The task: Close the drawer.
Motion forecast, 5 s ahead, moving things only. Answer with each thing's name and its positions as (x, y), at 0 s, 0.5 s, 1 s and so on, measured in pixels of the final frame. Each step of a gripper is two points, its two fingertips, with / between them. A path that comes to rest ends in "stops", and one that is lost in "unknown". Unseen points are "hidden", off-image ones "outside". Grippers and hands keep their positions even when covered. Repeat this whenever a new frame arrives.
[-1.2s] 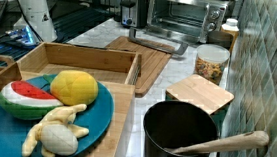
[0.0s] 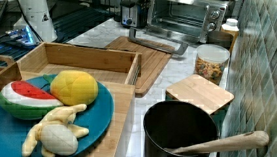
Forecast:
wooden drawer: (80, 68) (80, 68) (80, 68) (80, 68) (80, 68) (80, 68) (80, 68) (75, 73) (68, 84) (57, 101) hidden
black robot gripper: (142, 9)/(145, 7) (132, 22)/(134, 20) (122, 35)/(124, 33) (116, 40)/(118, 38) (110, 44)/(113, 43) (105, 48)/(107, 47) (100, 52)/(102, 50) (97, 56)/(99, 55) (92, 64)/(94, 63) (82, 77)/(85, 75) (79, 80)/(82, 79)

